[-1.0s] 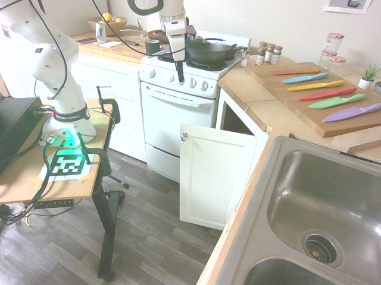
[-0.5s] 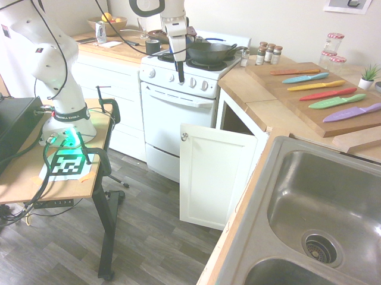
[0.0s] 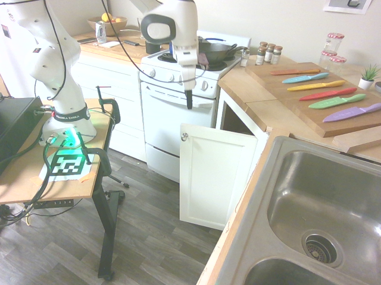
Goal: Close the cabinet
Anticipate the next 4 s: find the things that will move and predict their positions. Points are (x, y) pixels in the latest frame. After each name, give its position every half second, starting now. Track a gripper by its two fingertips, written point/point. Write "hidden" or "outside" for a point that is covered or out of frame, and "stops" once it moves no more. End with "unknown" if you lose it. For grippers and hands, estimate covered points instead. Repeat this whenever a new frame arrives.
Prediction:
white cabinet door: (213, 176) (213, 176) (213, 176) (213, 176) (213, 176) (213, 176) (213, 174) (219, 170) (225, 166)
gripper: (190, 106)/(188, 96) (199, 128)/(198, 116) (201, 147)/(200, 134) (204, 146)/(202, 133) (204, 143)/(202, 136) (204, 139)/(203, 137) (204, 134)/(204, 134) (205, 124)/(205, 124) (214, 105)/(214, 105)

